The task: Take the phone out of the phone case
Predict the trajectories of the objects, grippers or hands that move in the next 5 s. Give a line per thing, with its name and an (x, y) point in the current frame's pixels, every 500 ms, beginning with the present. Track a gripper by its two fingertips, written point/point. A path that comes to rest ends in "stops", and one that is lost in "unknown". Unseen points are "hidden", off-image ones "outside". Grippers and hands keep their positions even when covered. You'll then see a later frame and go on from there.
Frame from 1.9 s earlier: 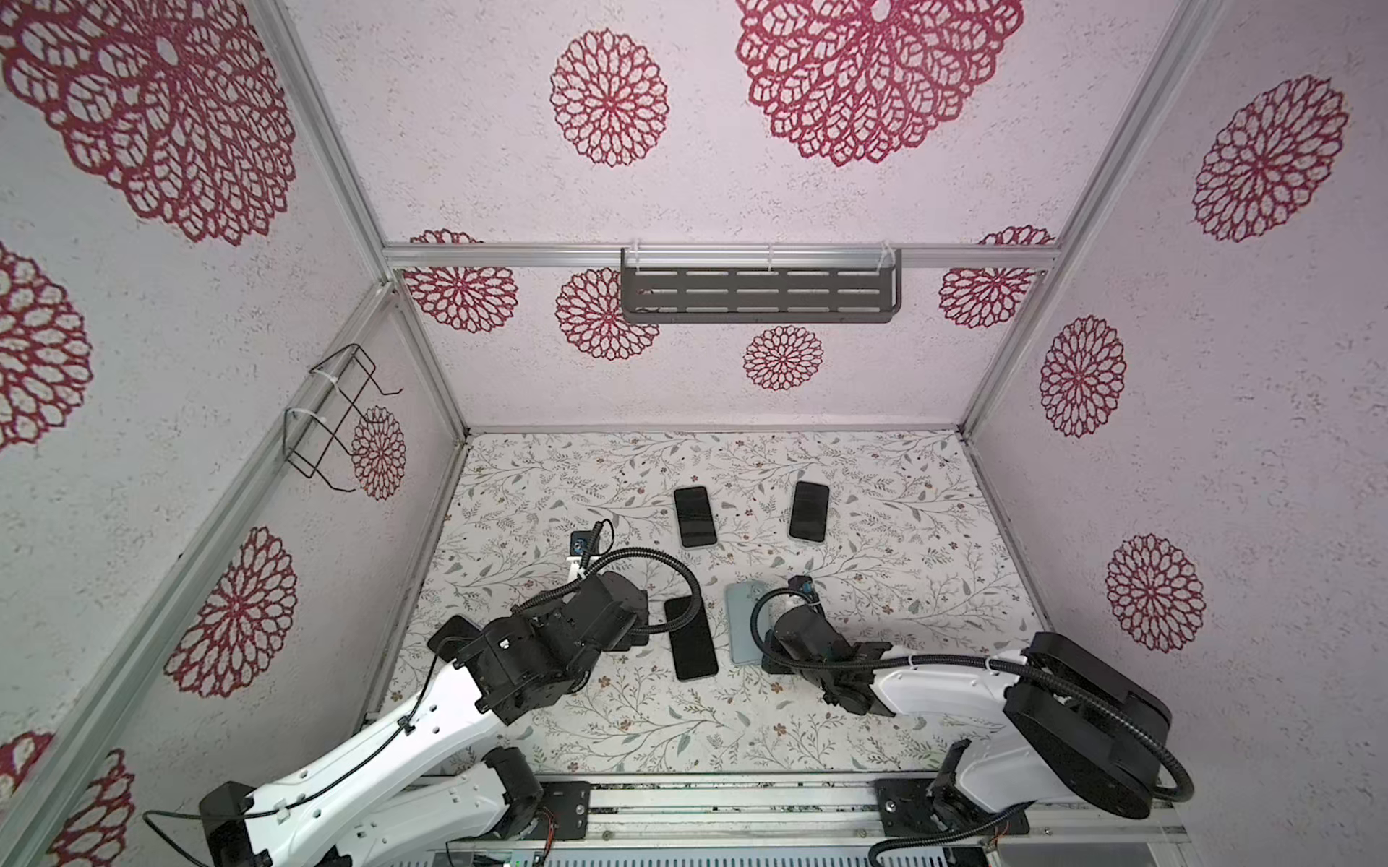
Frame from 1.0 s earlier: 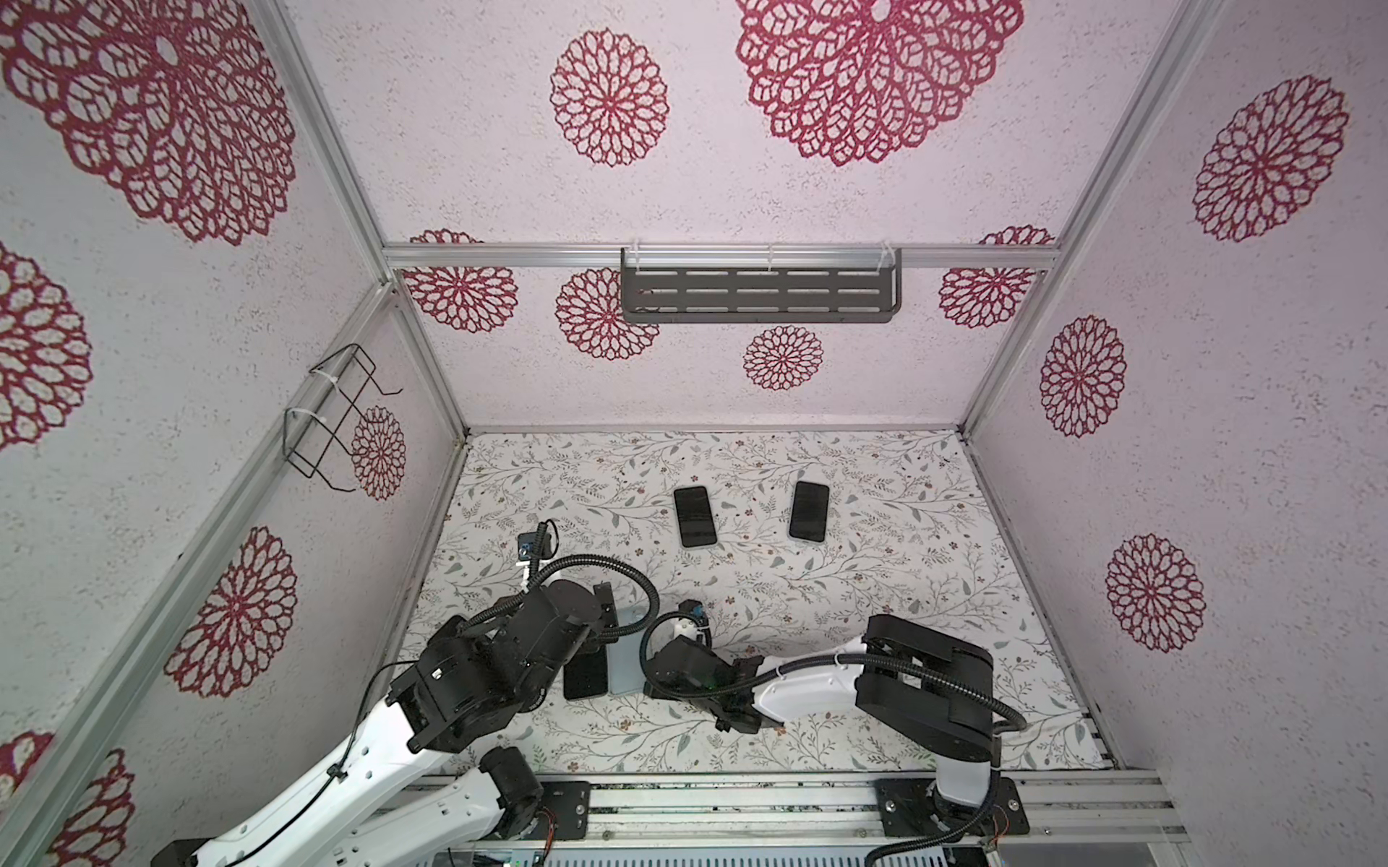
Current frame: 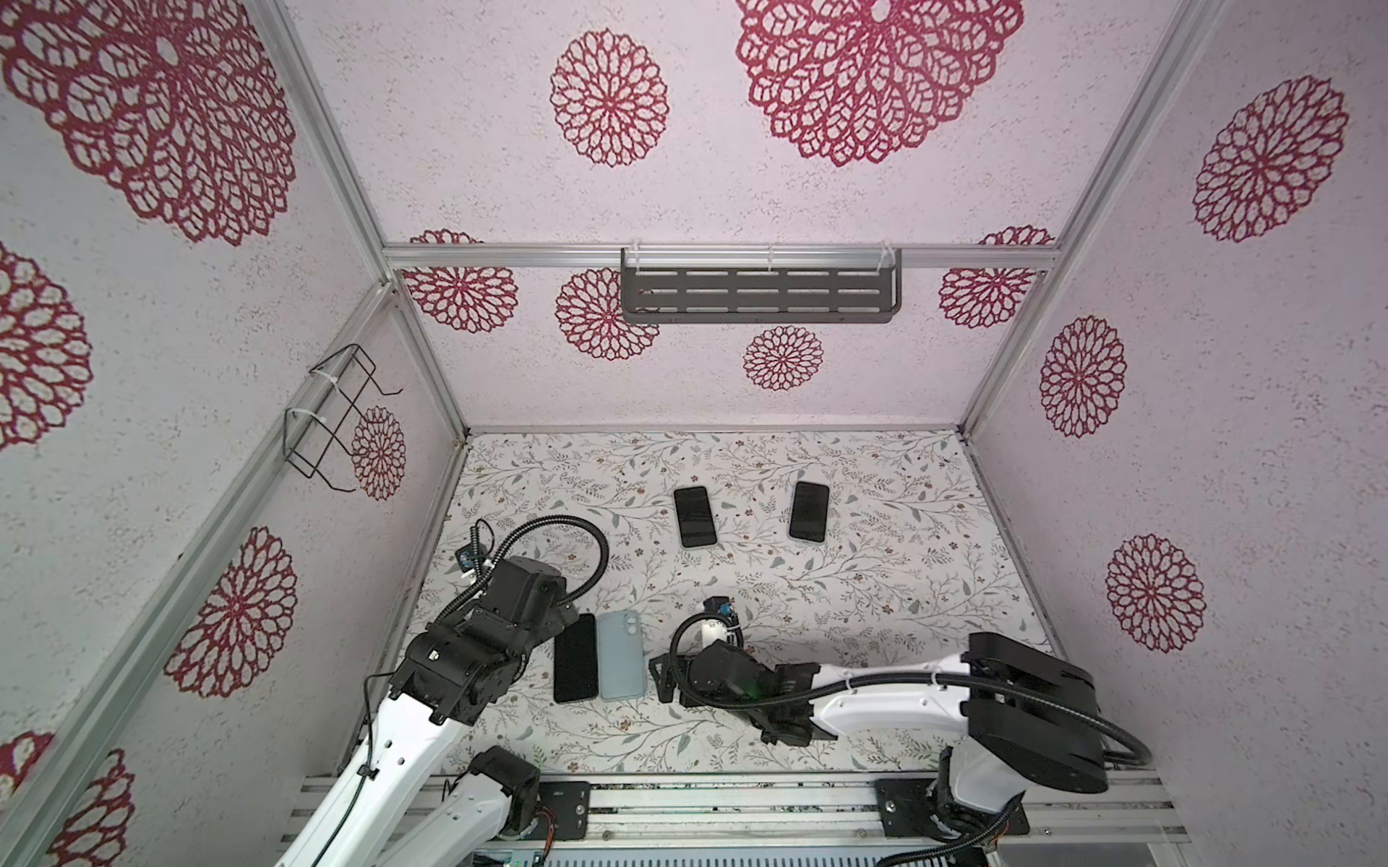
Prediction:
black phone in pale case: hidden (471, 652) (471, 652) (471, 652) (471, 652) (473, 650) (481, 637) (487, 629) stops
robot's left gripper: (498, 627)/(556, 592) (461, 679)/(495, 621) (443, 690)/(474, 634) (451, 685)/(481, 631) (458, 676)/(482, 629) (460, 673)/(481, 634) (471, 663)/(486, 633) (491, 650)/(504, 622) (483, 647)/(508, 595) (480, 649)/(509, 599) (483, 646)/(505, 609)
robot's right gripper: (652, 662)/(702, 659) (712, 616)/(763, 608) (698, 609)/(747, 593) (668, 605)/(714, 584) (666, 606)/(712, 585) (642, 577)/(685, 559) (617, 584)/(654, 575) (601, 588)/(635, 581) (602, 595)/(635, 588) stops

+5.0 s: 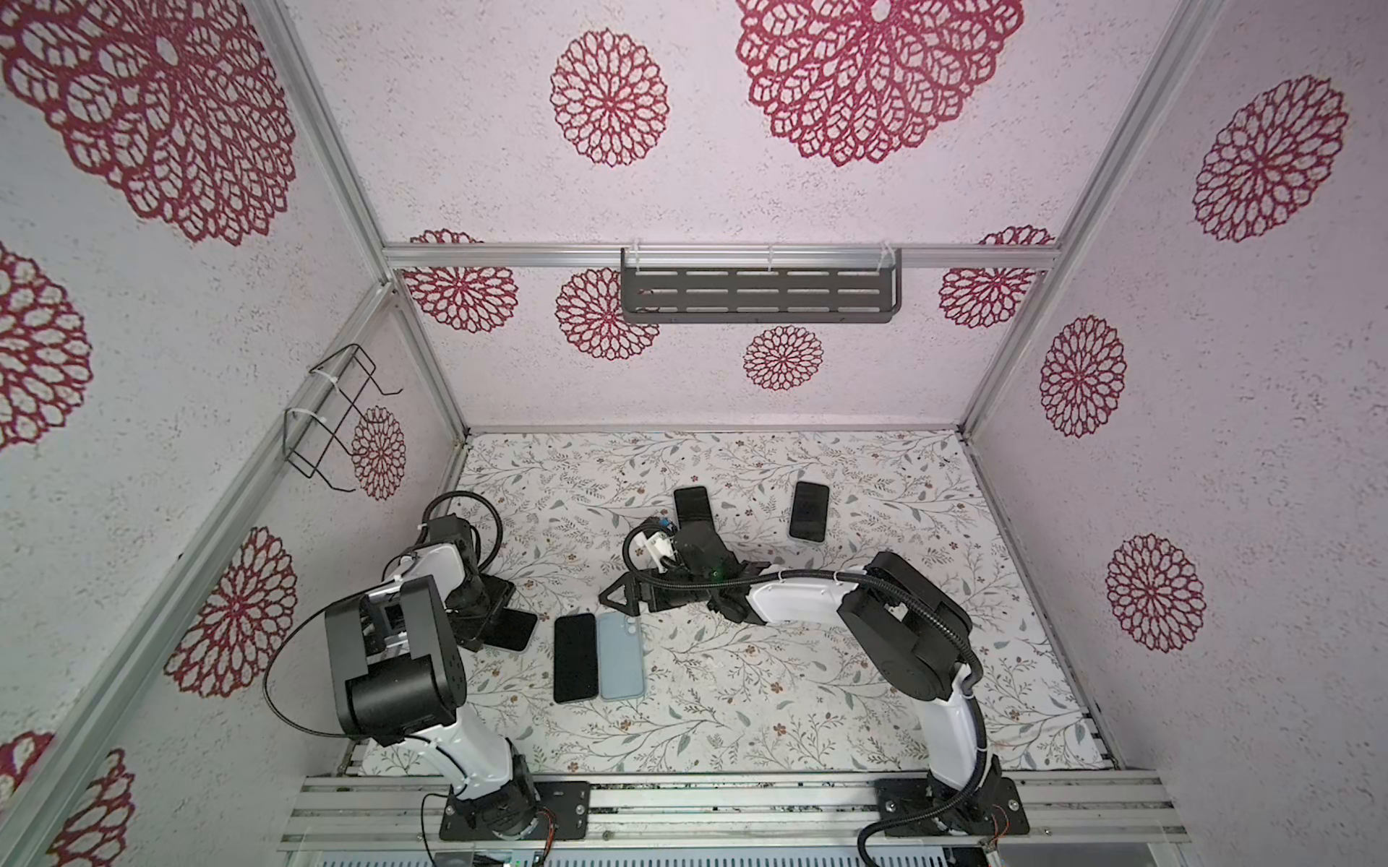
black phone in pale case: (492, 624) (502, 614) (508, 610) (510, 611) (510, 611) (510, 611) (512, 607) (517, 600) (527, 592) (560, 578) (644, 544)
robot's left gripper: (482, 647)/(505, 609) (486, 644)/(508, 606) (500, 637)/(521, 597) (491, 635)/(520, 587) (493, 637)/(525, 593) (498, 633)/(522, 596) (505, 627)/(526, 589) (513, 620)/(530, 581) (522, 612)/(538, 573) (534, 593)/(552, 555) (586, 507)/(621, 477)
robot's right gripper: (601, 597)/(632, 592) (587, 595)/(617, 589) (564, 609)/(596, 602) (571, 617)/(603, 611) (570, 618)/(599, 610) (572, 613)/(601, 606) (558, 594)/(586, 588) (553, 597)/(582, 594) (547, 588)/(566, 586) (561, 578)/(565, 578) (695, 548)/(699, 548)

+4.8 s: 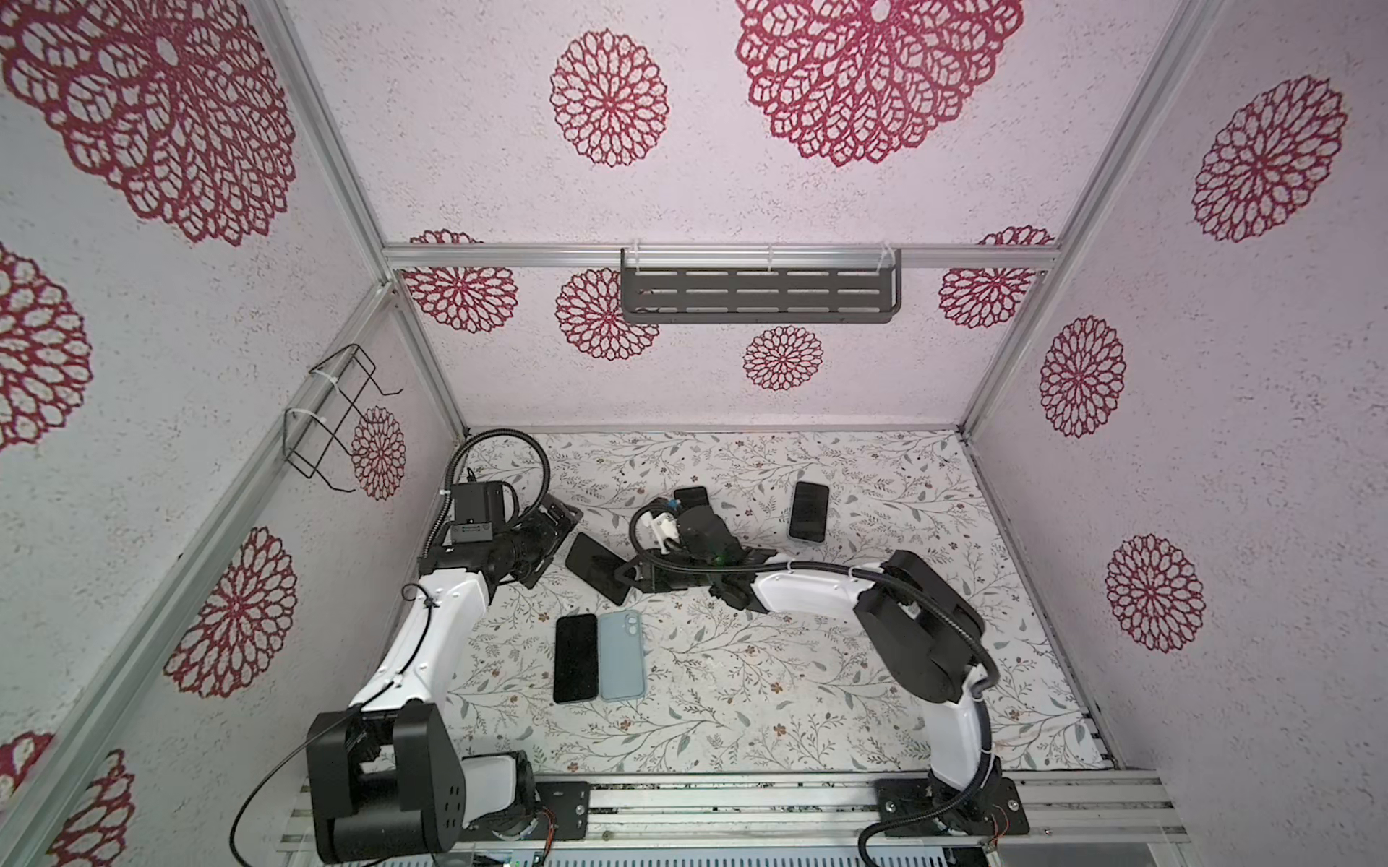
black phone in pale case: (601, 568) (709, 508) (796, 457) (797, 450) (791, 453) (789, 454) (785, 452) (753, 410) stops
robot's left gripper: (554, 556)/(582, 513) (659, 458)/(697, 446) (737, 455)/(762, 453) (767, 452)/(779, 449) (777, 435)/(783, 434) (779, 438)/(780, 438) (778, 441)/(779, 440) (741, 400)/(743, 399) (735, 406)/(738, 405) stops
robot's right gripper: (618, 570)/(623, 570) (808, 488)/(811, 489) (816, 477)/(817, 477) (813, 474)/(813, 475) (807, 479)/(807, 479) (806, 481)/(805, 480) (804, 484)/(804, 483) (816, 503)/(809, 489) (792, 502)/(784, 485) (787, 482)/(782, 471) (785, 476)/(782, 470)

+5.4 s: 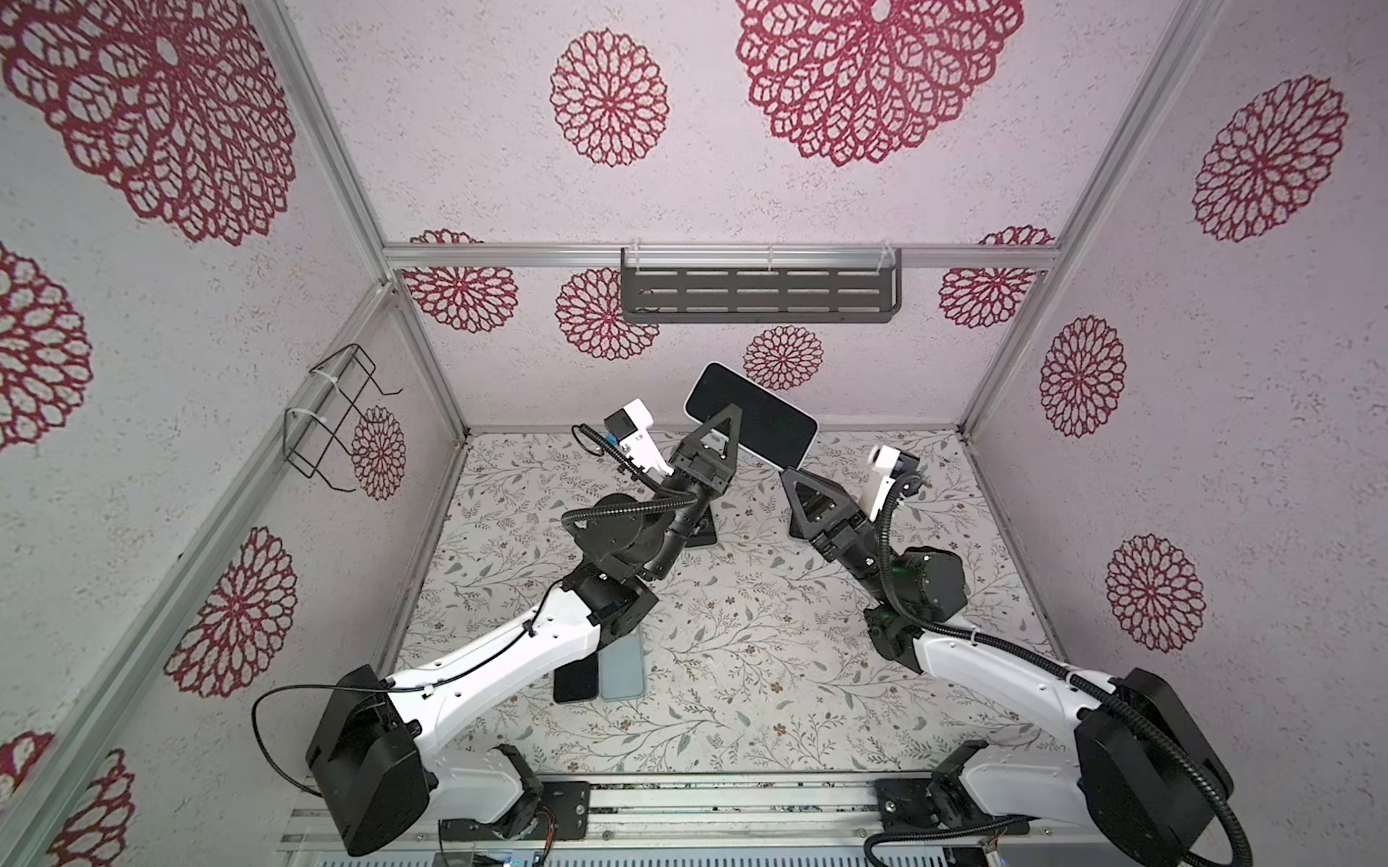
robot's right gripper: (785, 473)/(782, 467) (786, 474)/(785, 471) (796, 496)/(801, 490) (791, 515)/(803, 493) (770, 499)/(765, 480) (762, 484)/(757, 475) (760, 475)/(757, 471) (760, 476)/(756, 471) (758, 475)/(756, 473) (768, 478)/(769, 473) (781, 470)/(783, 467)

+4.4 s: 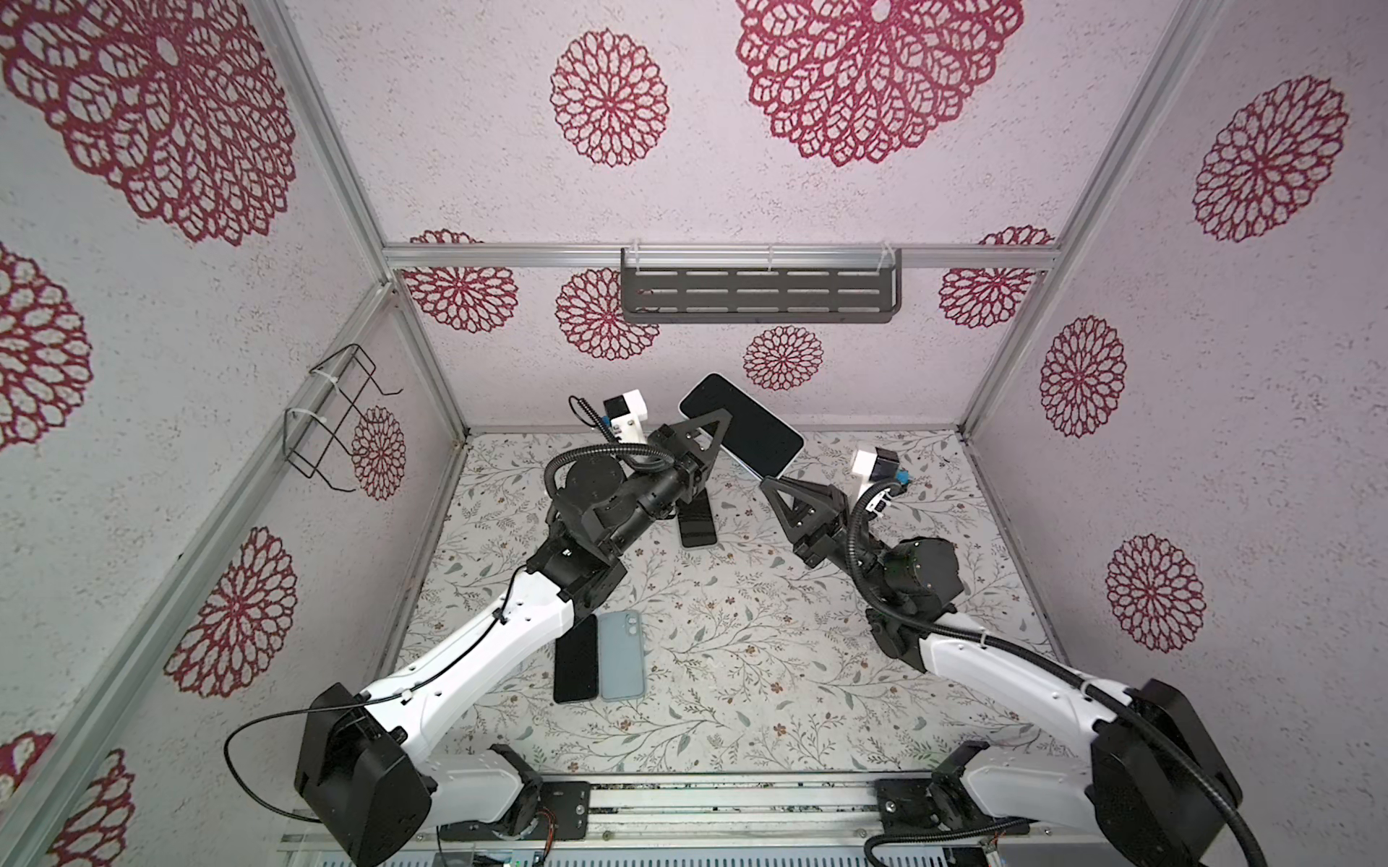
black phone in pale case: (742, 427) (740, 434) (738, 440) (741, 453) (748, 468) (750, 469) (750, 466) (751, 460) (759, 452) (754, 442) (748, 436)
robot's left gripper: (728, 420)/(728, 416) (745, 418)/(745, 413) (717, 408)/(718, 404) (735, 442)/(737, 441) (748, 453)/(751, 453) (748, 452)/(751, 452) (750, 450)/(752, 449) (752, 441)/(754, 441) (757, 428)/(759, 426) (761, 433)/(763, 430) (748, 411)/(749, 409)
robot's right gripper: (764, 481)/(765, 477) (771, 478)/(773, 474) (815, 517)/(841, 483) (787, 527)/(795, 491) (774, 531)/(775, 505) (772, 535)/(771, 515) (772, 534)/(771, 521) (770, 529)/(769, 521) (762, 515)/(765, 508) (791, 519)/(805, 504) (780, 512)/(787, 489)

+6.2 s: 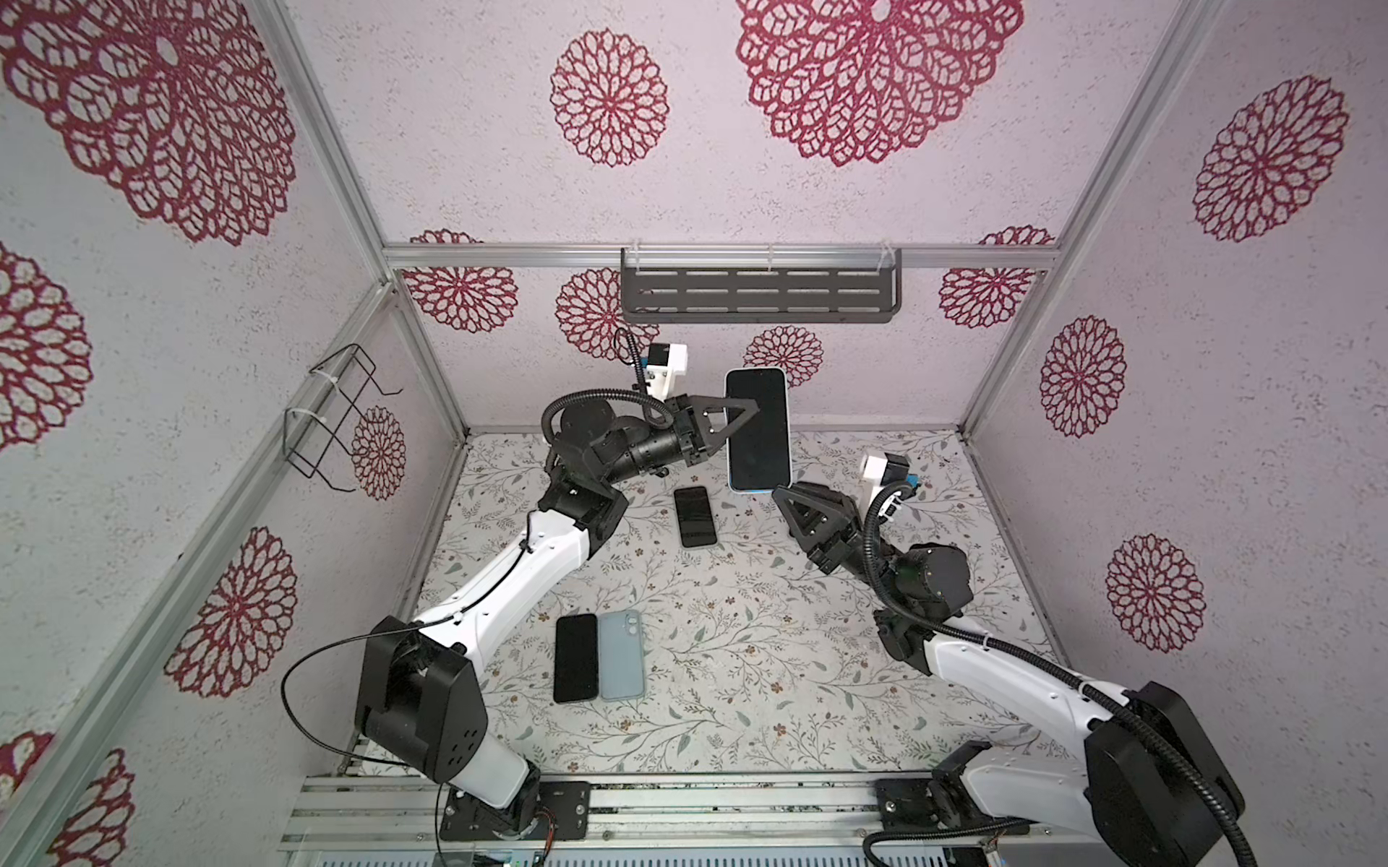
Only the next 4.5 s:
black phone in pale case: (757, 429) (761, 429) (766, 427) (772, 429) (769, 431) (770, 435) (776, 443) stops
robot's left gripper: (754, 408)/(755, 405) (760, 411)/(761, 408) (765, 410)/(766, 407) (770, 411)/(770, 408) (763, 411)/(764, 408) (767, 417)/(768, 414) stops
robot's right gripper: (776, 491)/(776, 485) (779, 493)/(779, 489) (787, 491)/(787, 485) (792, 493)/(793, 487) (794, 489)/(793, 485) (802, 491)/(802, 487) (829, 491)/(827, 474) (826, 516)/(813, 491) (807, 515)/(799, 501) (800, 506)/(798, 502)

